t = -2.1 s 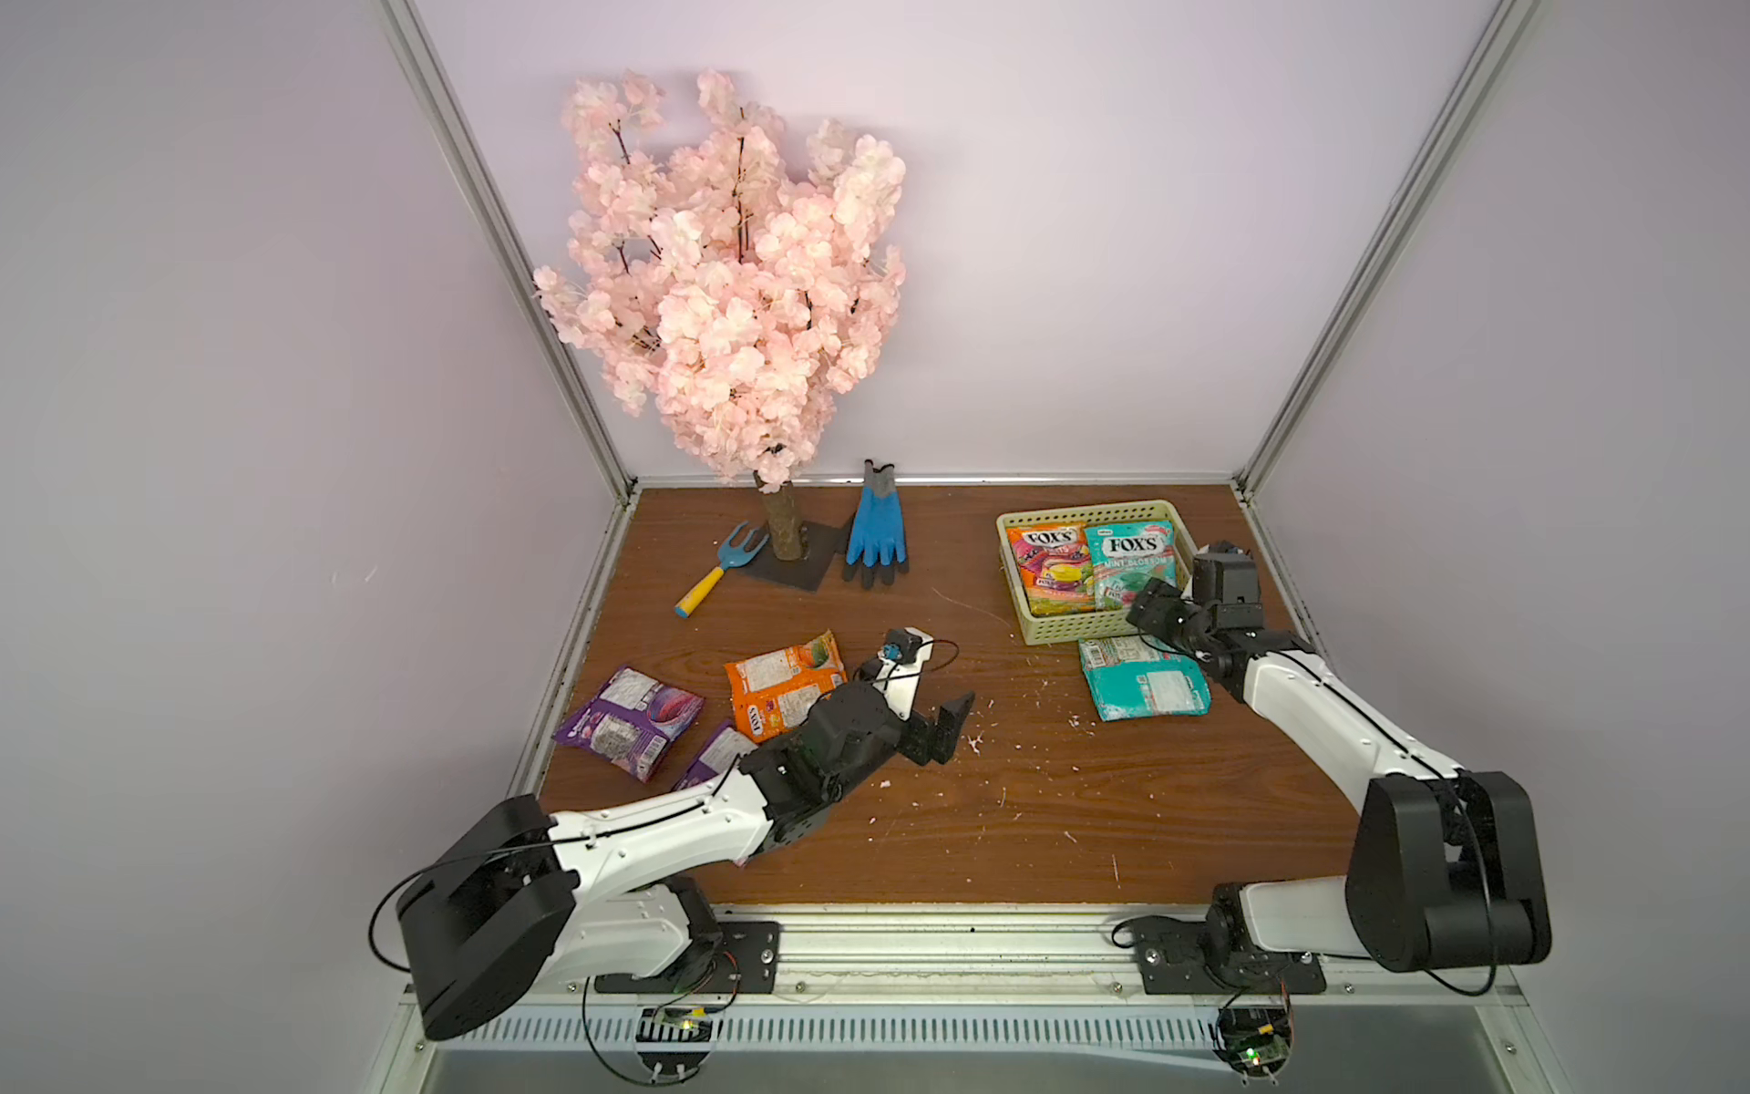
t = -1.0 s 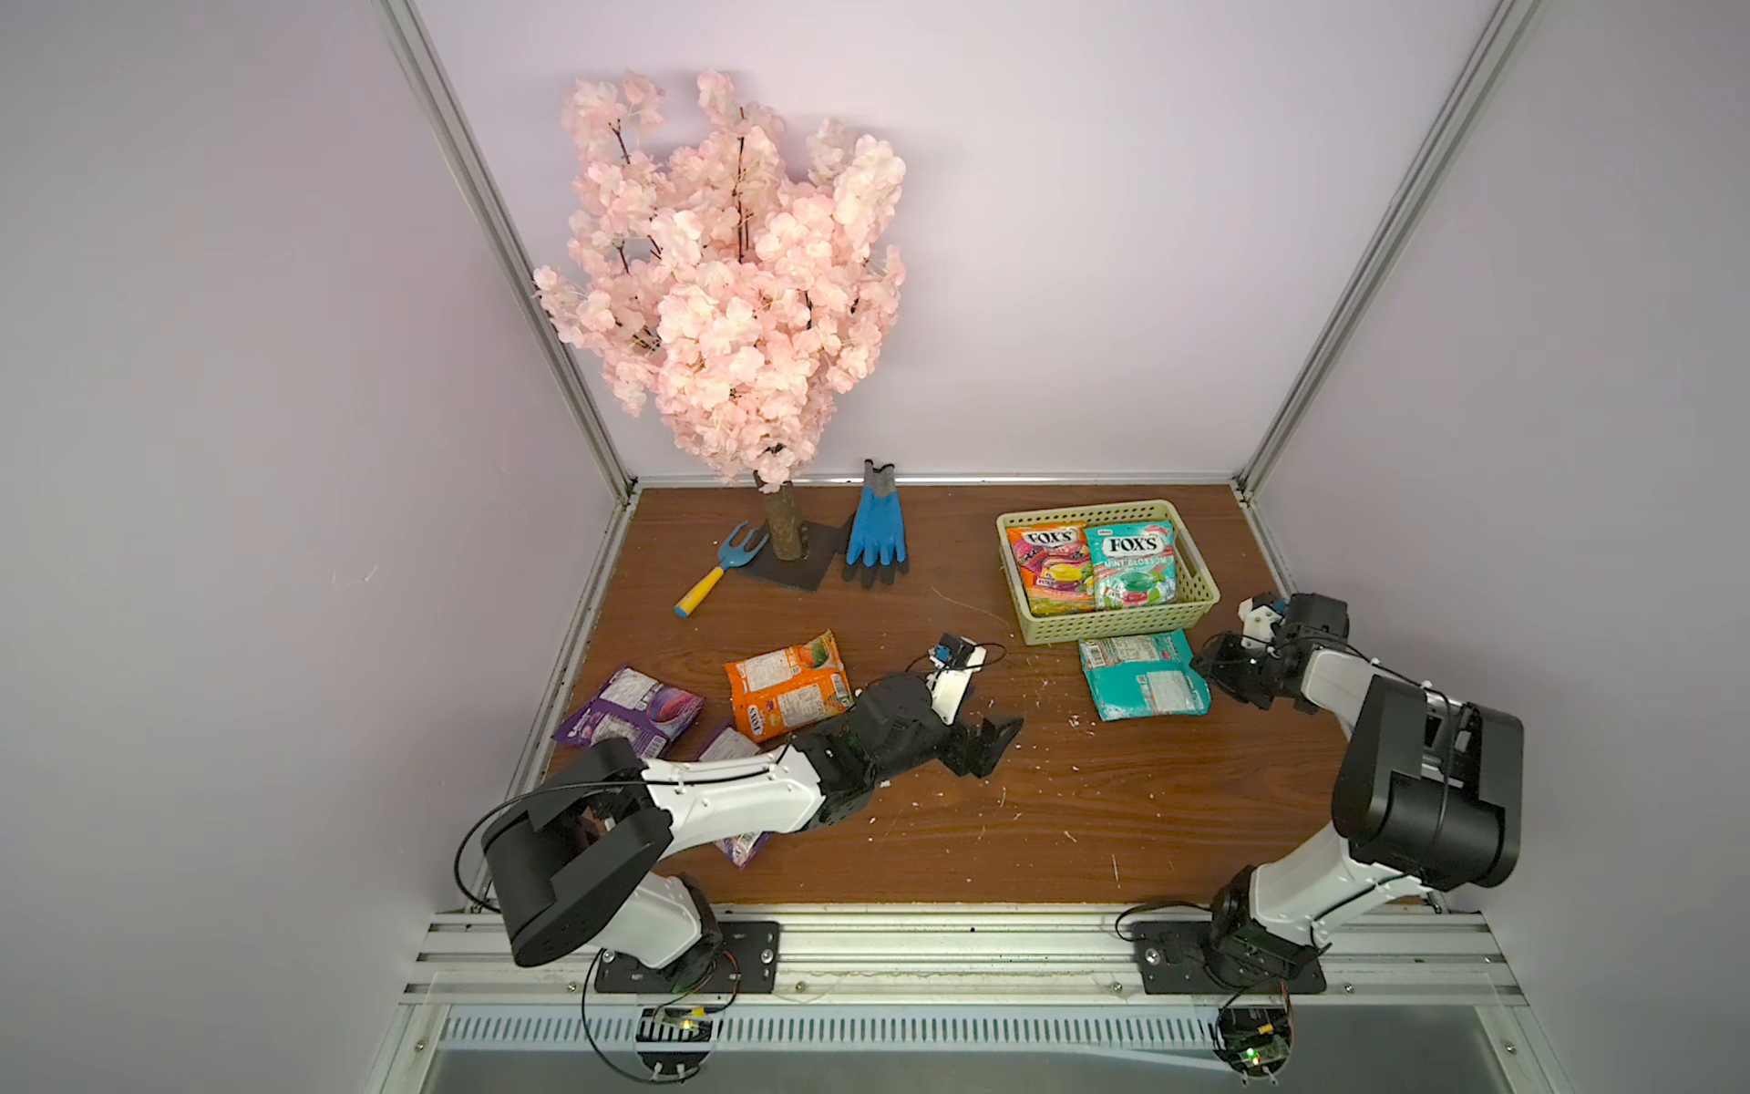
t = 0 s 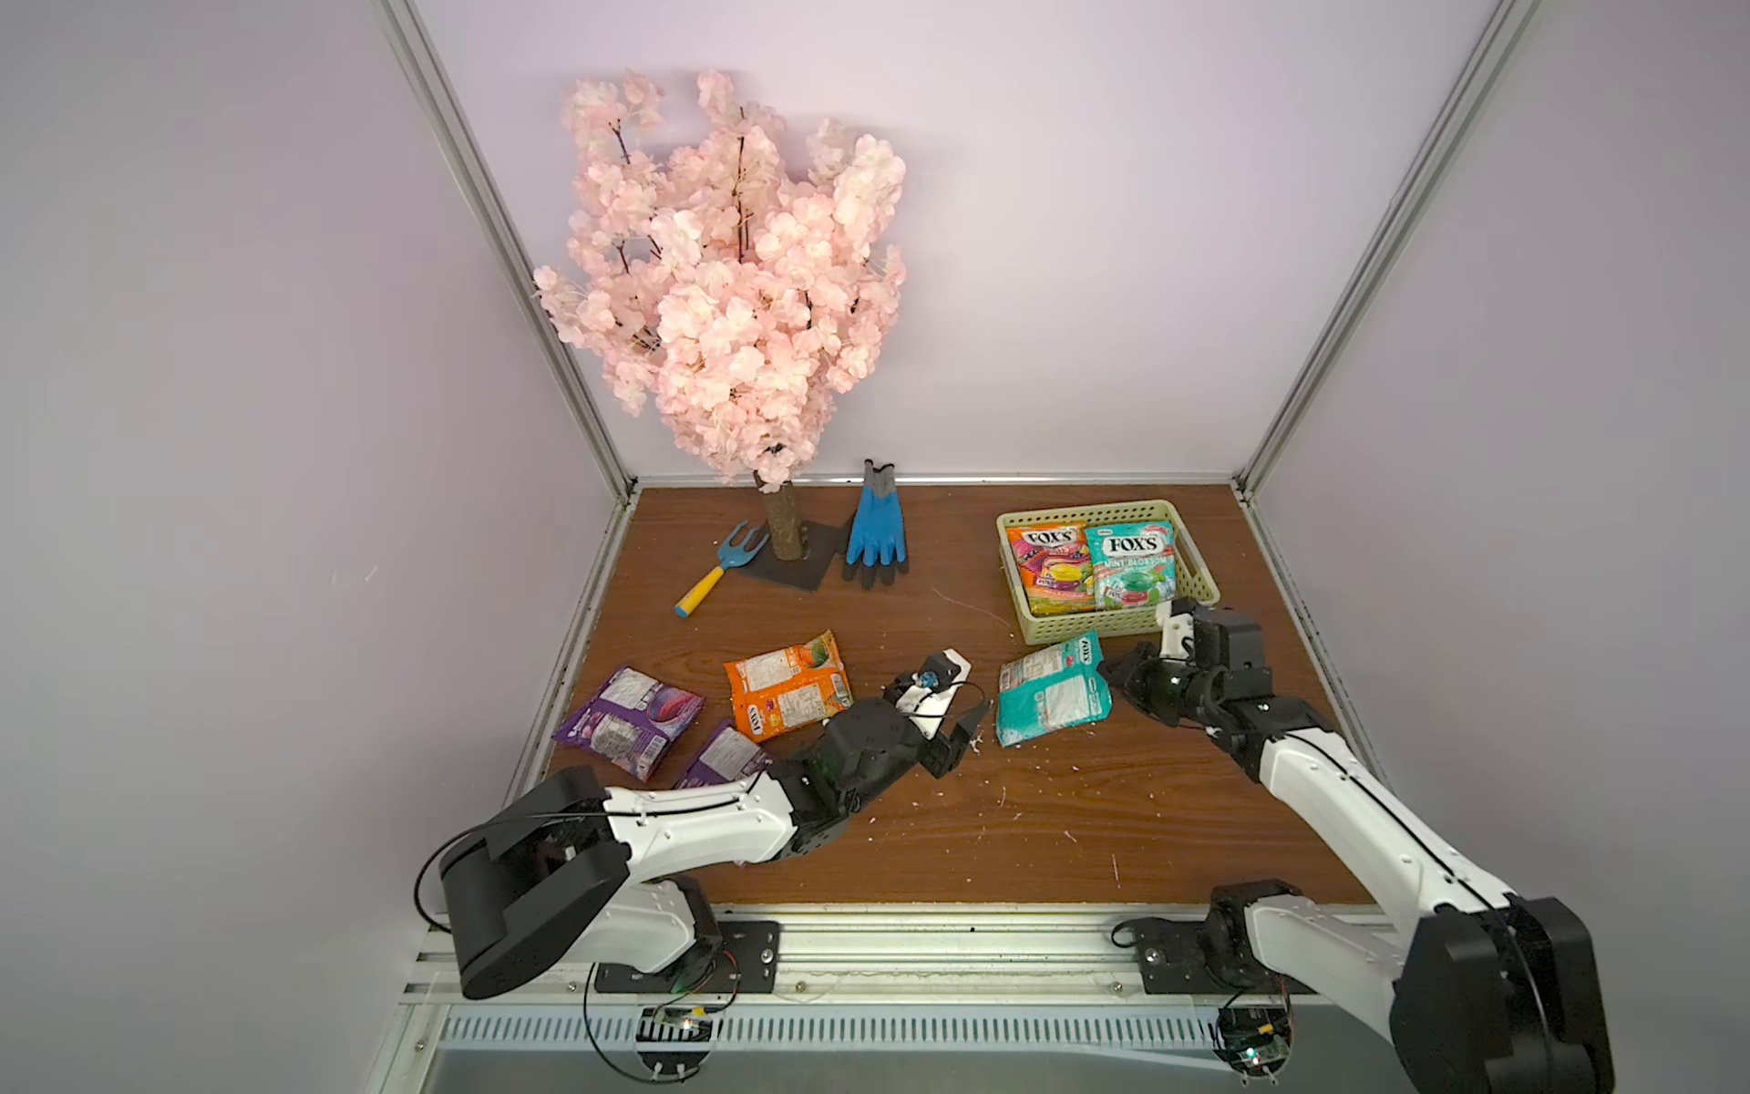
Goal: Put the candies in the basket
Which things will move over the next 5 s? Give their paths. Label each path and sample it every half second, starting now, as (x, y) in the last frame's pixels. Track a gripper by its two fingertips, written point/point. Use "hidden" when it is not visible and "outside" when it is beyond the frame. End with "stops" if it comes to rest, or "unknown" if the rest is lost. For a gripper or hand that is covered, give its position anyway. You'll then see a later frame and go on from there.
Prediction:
teal candy bag: (1053, 692) (1009, 673) (1013, 664) (1017, 670) (1028, 659) (1009, 588) (1009, 537) (1033, 531) (1072, 557) (1058, 561) (1055, 566)
robot's left gripper: (952, 672)/(987, 705) (986, 671)/(1023, 720) (992, 662)/(1032, 709) (1008, 663)/(1047, 707) (1016, 671)/(1018, 673) (996, 593)/(997, 594) (1011, 511)/(1012, 511) (1043, 512)/(1044, 511) (1074, 527)/(1075, 527) (1036, 525)/(1044, 525) (980, 525)/(1014, 527)
robot's right gripper: (1099, 665)/(1100, 666) (1023, 661)/(1023, 661) (1012, 654)/(1012, 655) (1019, 651)/(1019, 651) (1030, 642)/(1030, 643) (1068, 539)/(1110, 550) (1118, 563)/(1192, 575) (1105, 574)/(1177, 584) (1106, 579)/(1178, 589) (1105, 580)/(1177, 590) (1099, 581)/(1164, 589)

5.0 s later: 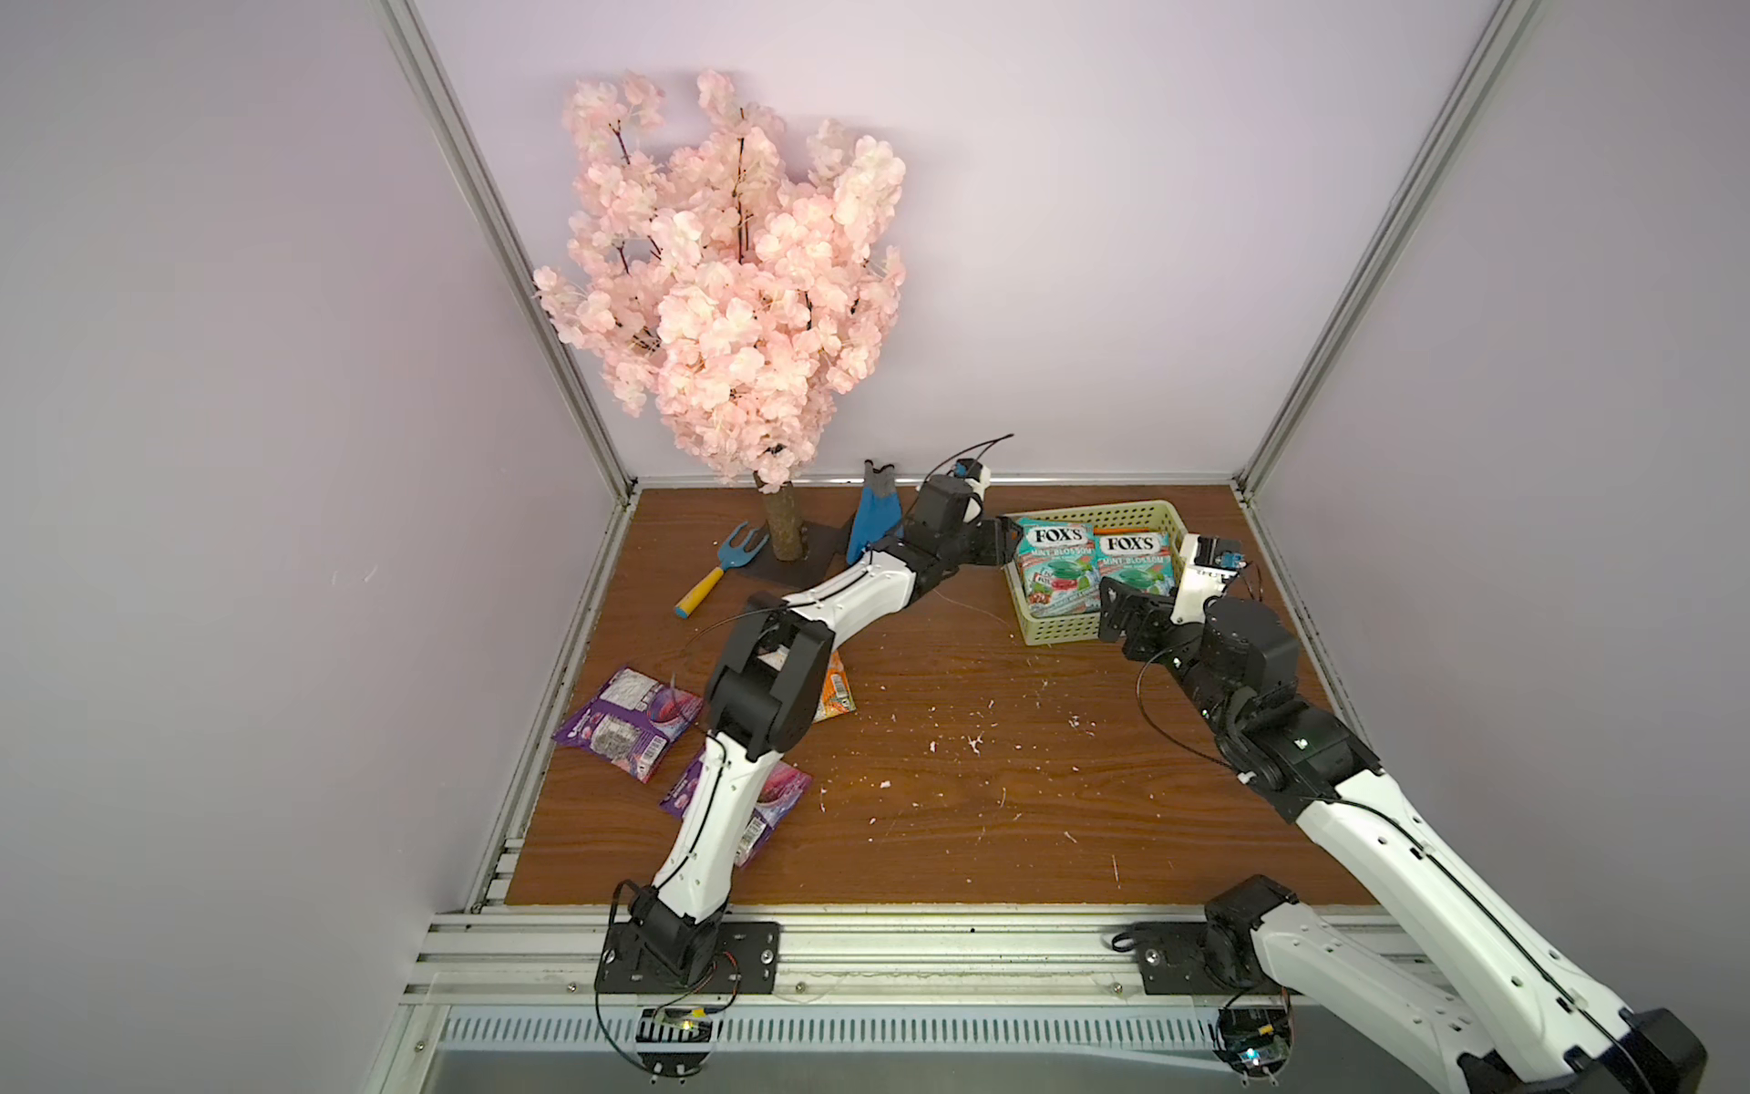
orange candy bag: (787, 684) (787, 684) (787, 684) (793, 686) (806, 689) (842, 664) (853, 652) (860, 641) (911, 617) (1034, 572) (1125, 552)
robot's left gripper: (989, 526)/(1022, 528) (801, 557)/(835, 552) (742, 663)/(759, 660) (721, 678)/(739, 672) (753, 666)/(755, 665) (822, 620)/(822, 618) (834, 610)/(834, 608) (833, 612)/(834, 611) (796, 598)/(823, 566) (746, 615)/(811, 593) (758, 624)/(824, 614)
robot's right gripper: (1100, 580)/(1168, 589) (1013, 623)/(1060, 625) (999, 620)/(1048, 619) (1002, 616)/(1053, 615) (990, 625)/(1041, 621) (889, 659)/(934, 635) (832, 678)/(871, 644) (855, 656)/(875, 640) (948, 596)/(949, 595) (1100, 509)/(1101, 507) (1149, 534)/(1150, 532)

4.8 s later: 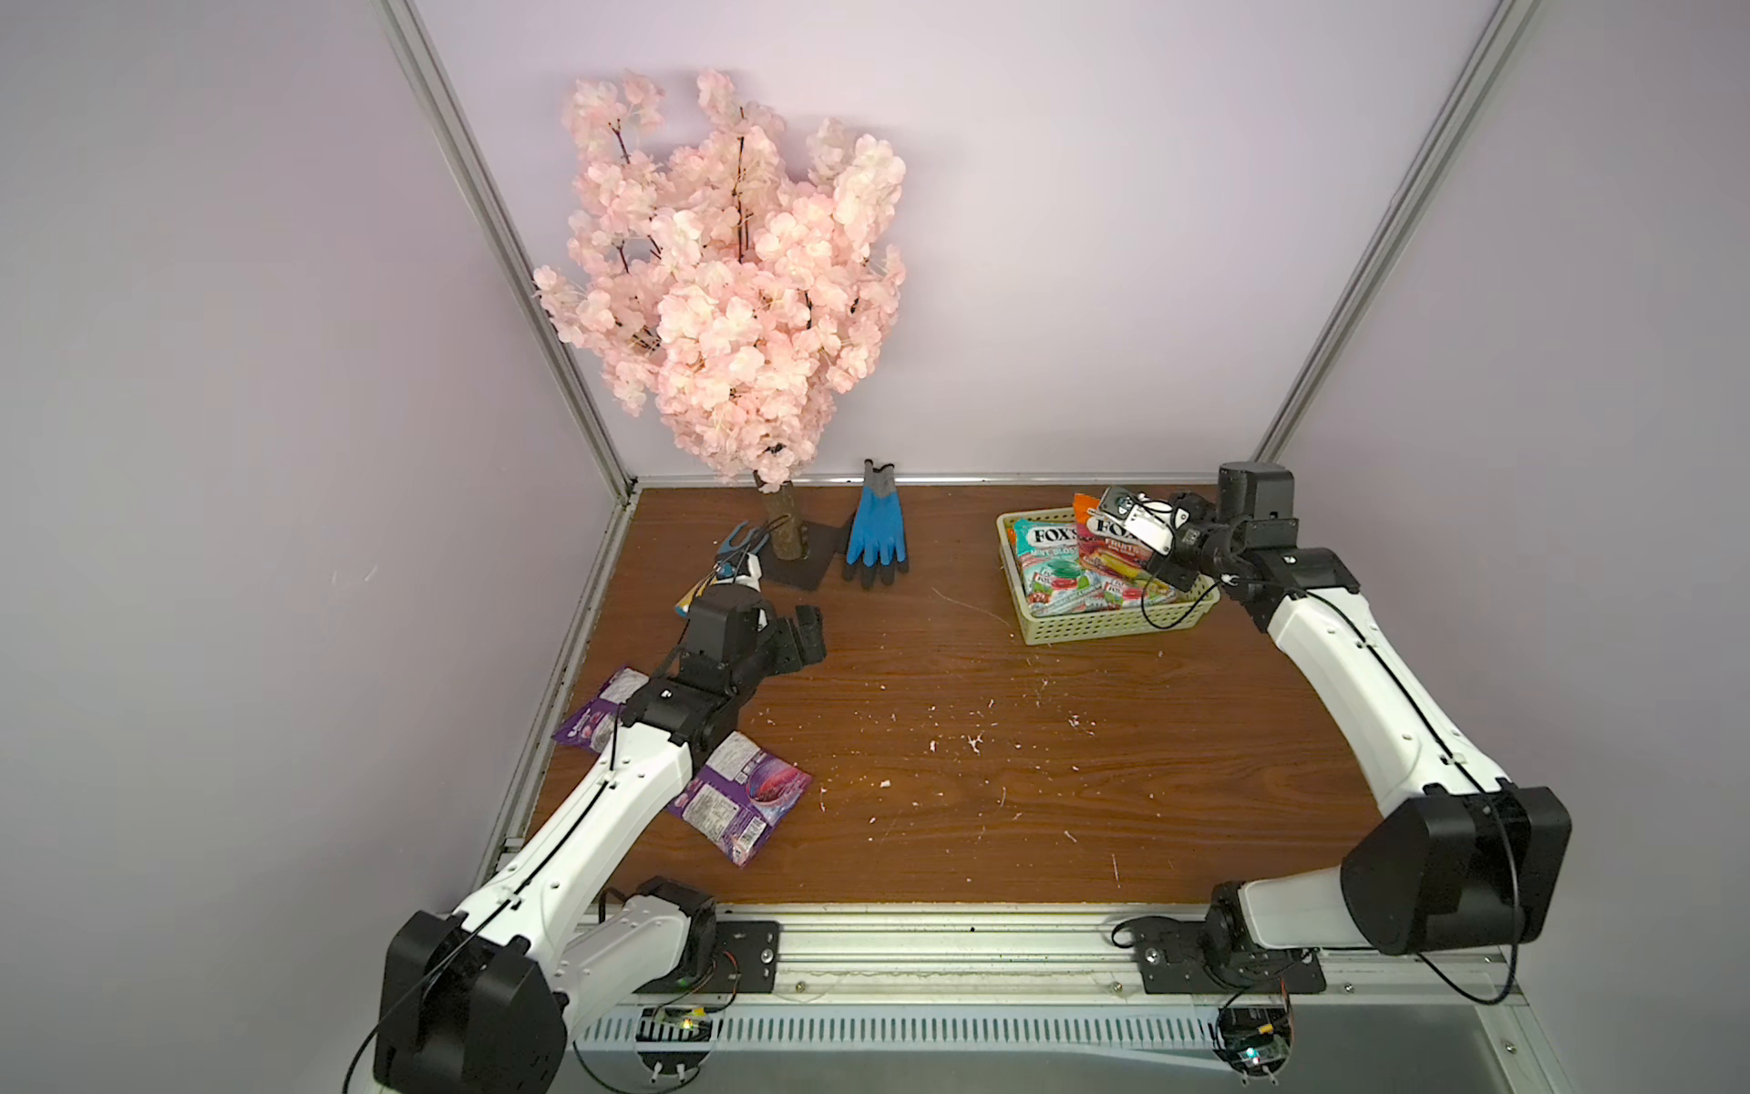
purple candy bag: (733, 793) (733, 793) (733, 793) (733, 793) (733, 793) (733, 793) (733, 793) (733, 793) (745, 782) (819, 751) (897, 737)
robot's left gripper: (752, 625)/(818, 613) (760, 617)/(826, 607) (761, 618)/(826, 609) (758, 625)/(824, 616) (715, 657)/(782, 633) (698, 730)/(733, 703) (775, 778)/(811, 773) (765, 800)/(801, 808) (768, 790)/(772, 791) (860, 721)/(862, 722) (935, 733)/(937, 735)
robot's right gripper: (1139, 524)/(1139, 523) (1147, 542)/(1147, 541) (1161, 538)/(1162, 537) (1137, 535)/(1140, 528) (1105, 545)/(1127, 508) (1011, 567)/(1065, 526) (1044, 551)/(1105, 548) (1043, 560)/(1103, 558) (1049, 558)/(1108, 556) (1012, 588)/(1058, 570) (958, 715)/(957, 661)

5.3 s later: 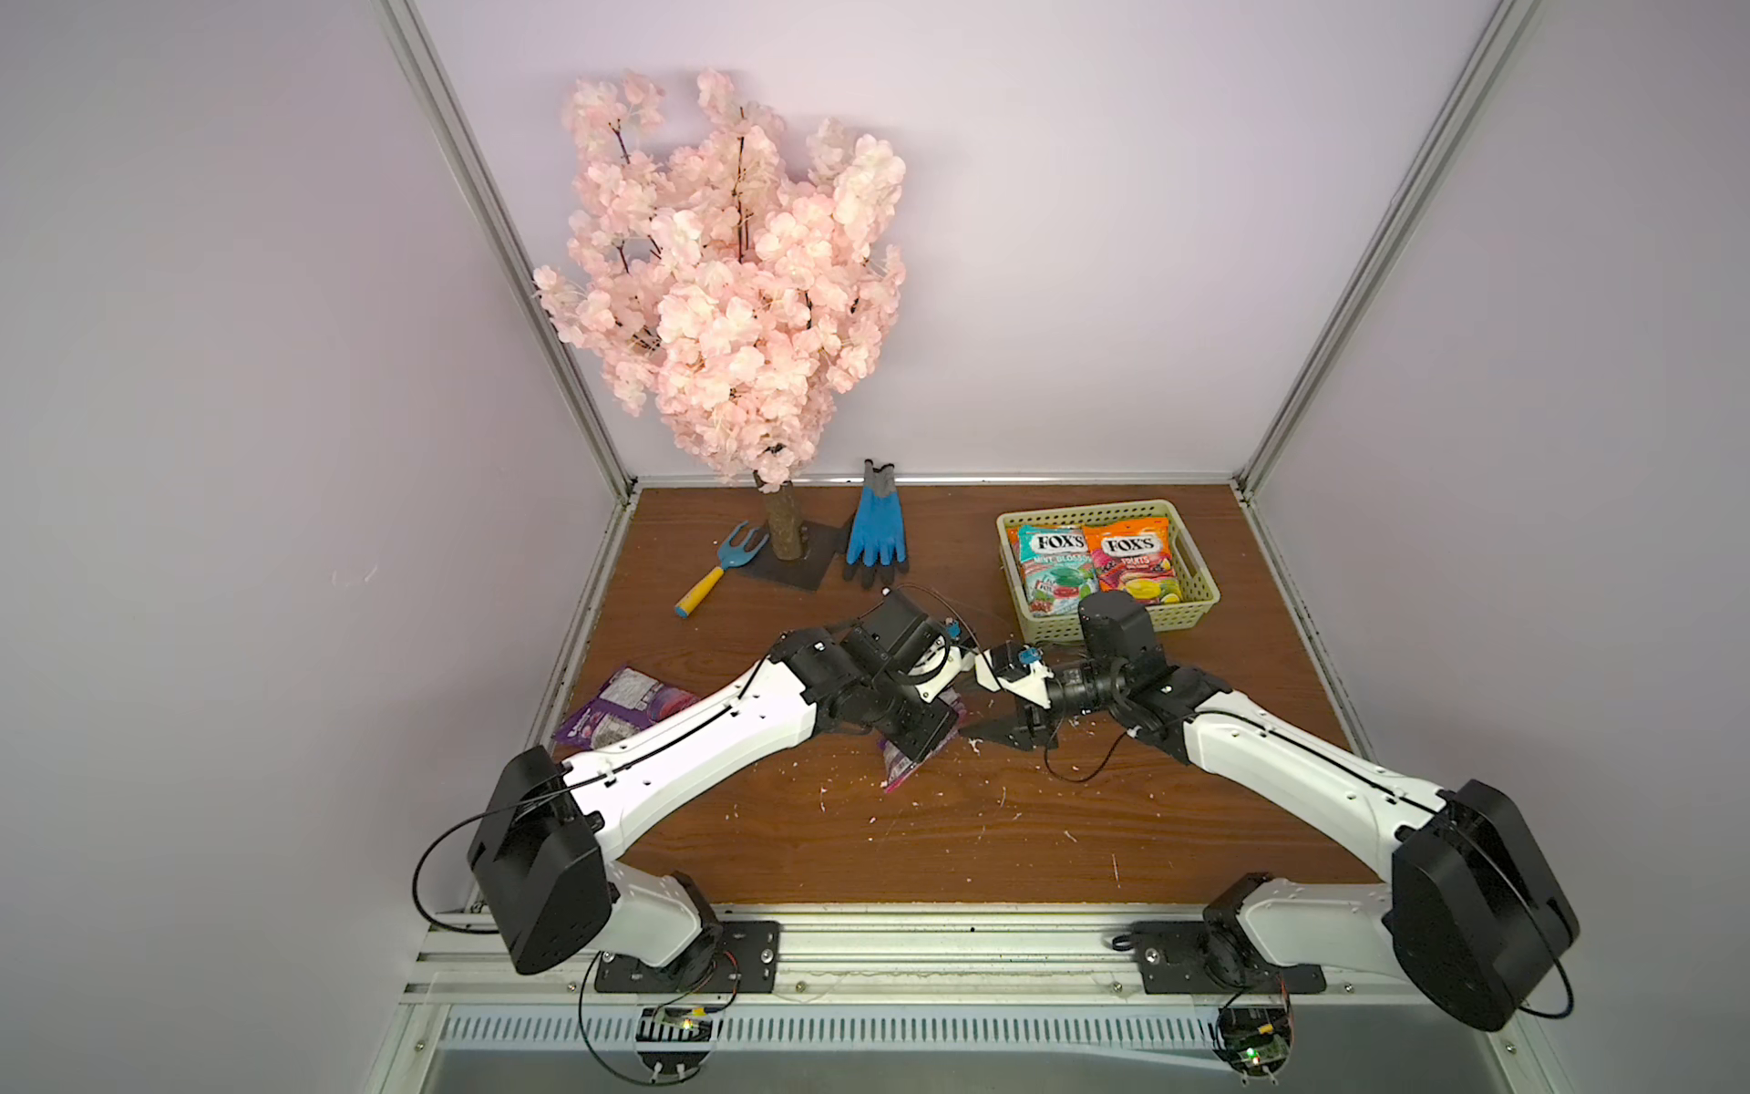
purple candy bag: (916, 738) (917, 737) (918, 736) (930, 745) (930, 752) (944, 684) (997, 632) (1052, 585) (1079, 563) (1105, 560) (1135, 555)
robot's left gripper: (944, 731)/(945, 732) (944, 729)/(945, 731) (936, 728)/(938, 729) (938, 725)/(940, 727) (940, 727)/(941, 729) (856, 597)/(915, 620) (820, 571)/(889, 588) (805, 576)/(876, 592) (792, 594)/(863, 607) (787, 594)/(859, 607) (774, 611)/(846, 621)
robot's right gripper: (959, 729)/(956, 686) (955, 729)/(951, 684) (973, 719)/(972, 667) (958, 729)/(953, 678) (953, 715)/(952, 710) (965, 653)/(965, 652) (1065, 515)/(1065, 514) (1082, 518)/(1083, 518) (1081, 525)/(1082, 525) (1131, 525)/(1132, 526) (1160, 501)/(1161, 501)

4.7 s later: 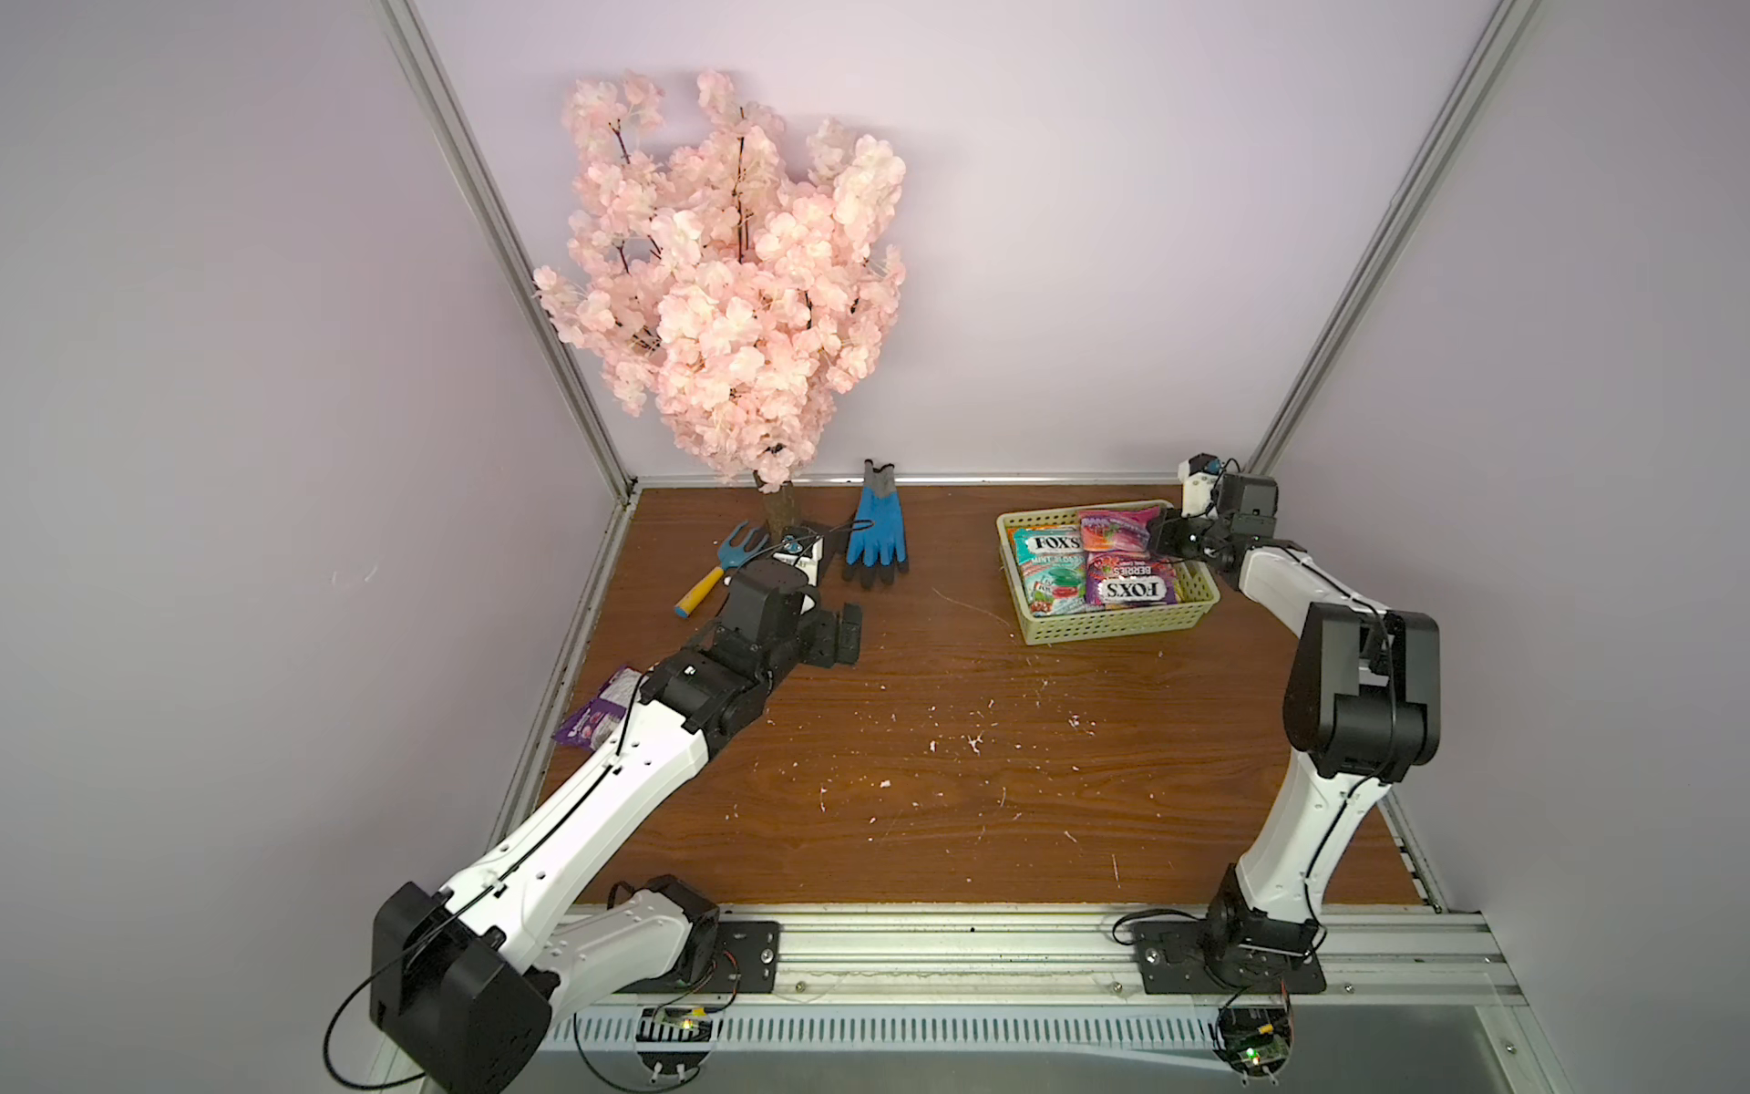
purple candy bag: (629, 719) (629, 719) (629, 719) (628, 719) (626, 719) (702, 694) (839, 682) (891, 707) (912, 679) (962, 591) (1061, 550)
robot's left gripper: (785, 595)/(857, 608) (721, 628)/(793, 618) (675, 664)/(718, 664) (673, 709)/(703, 723) (669, 711)/(693, 724) (717, 666)/(719, 667) (845, 651)/(846, 652) (890, 679)/(891, 681) (888, 677)/(893, 686) (817, 580)/(877, 625) (792, 578)/(859, 610)
robot's right gripper: (1151, 521)/(1152, 521) (1143, 511)/(1175, 514) (1104, 545)/(1146, 548) (1095, 544)/(1137, 544) (1095, 545)/(1137, 544) (1040, 563)/(1075, 543) (959, 656)/(970, 615) (914, 699)/(919, 651) (899, 676)/(899, 675) (984, 577)/(985, 576) (1077, 514)/(1078, 514)

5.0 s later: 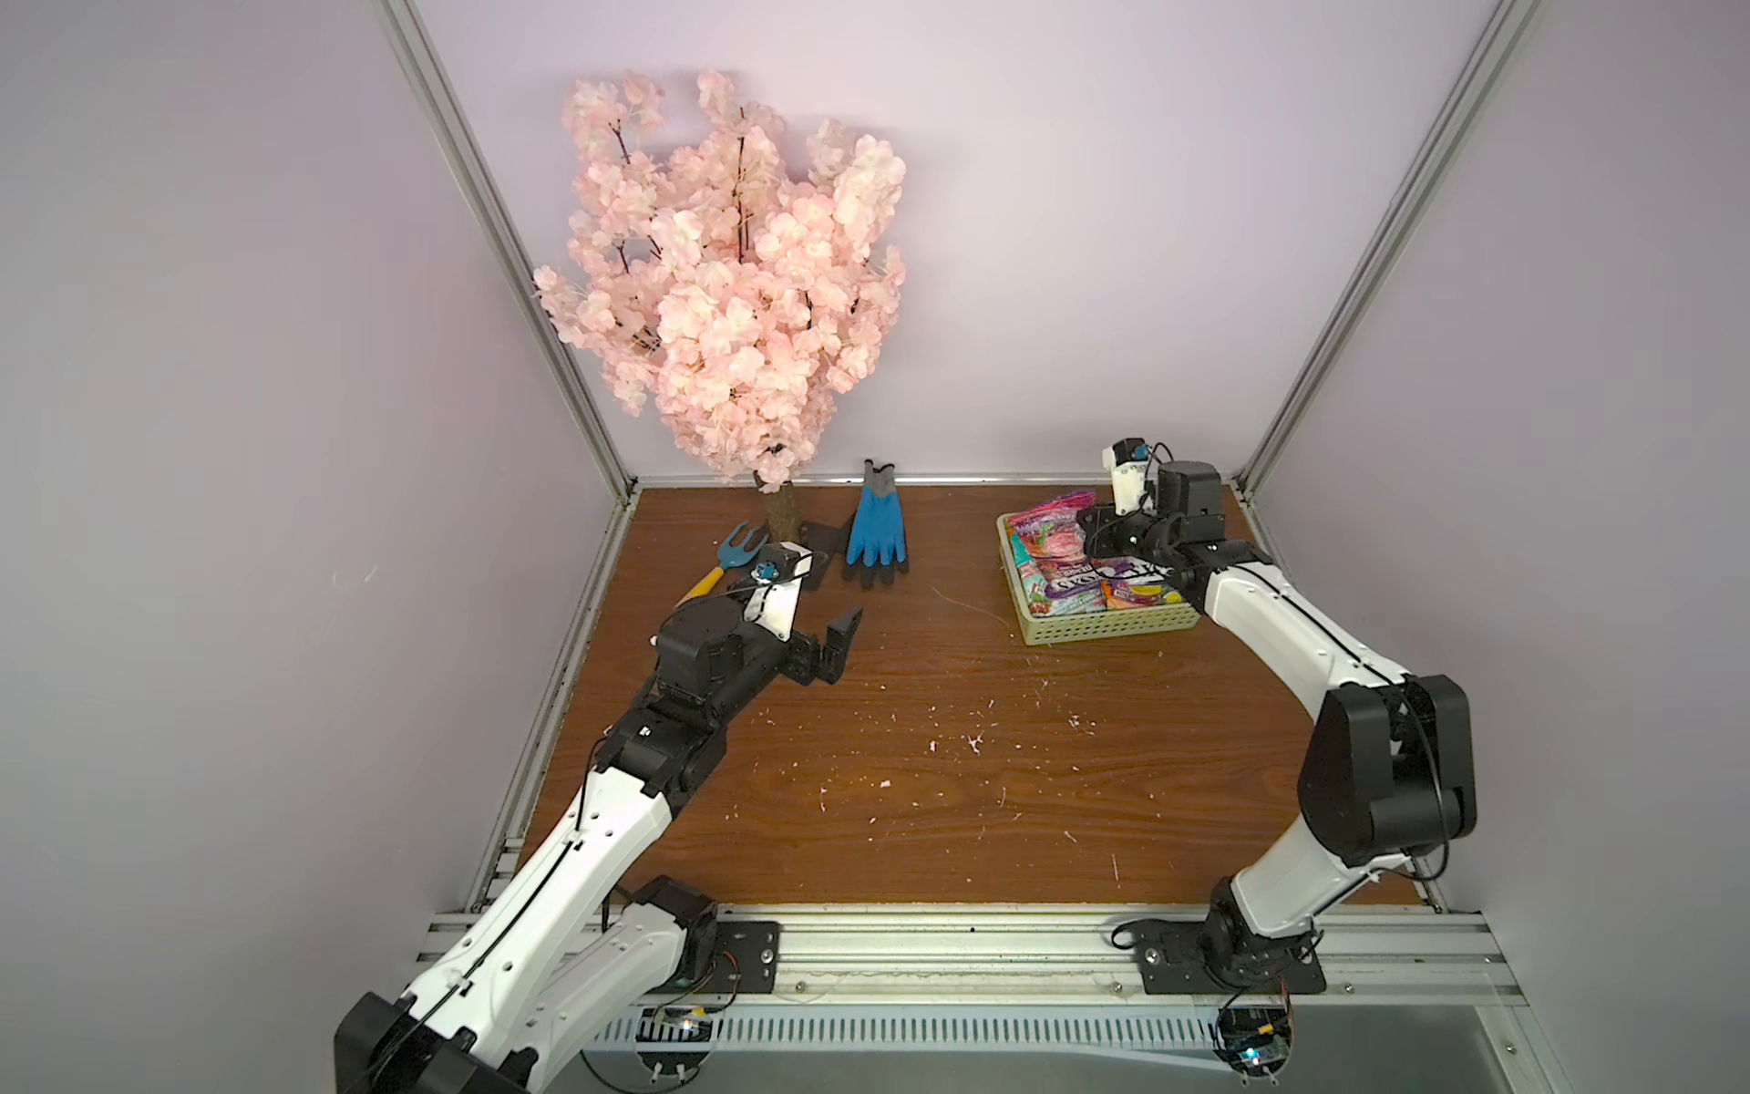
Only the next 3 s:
robot's left gripper: (792, 578)/(859, 610) (791, 585)/(857, 618) (785, 595)/(853, 622) (753, 616)/(823, 628) (699, 629)/(767, 632) (714, 622)/(782, 629) (679, 635)/(749, 631)
robot's right gripper: (1077, 514)/(1078, 514) (1069, 536)/(1070, 537) (1068, 524)/(1099, 532) (1110, 622)/(1176, 618) (1115, 654)/(1181, 644) (1113, 649)/(1178, 638) (1126, 636)/(1193, 632)

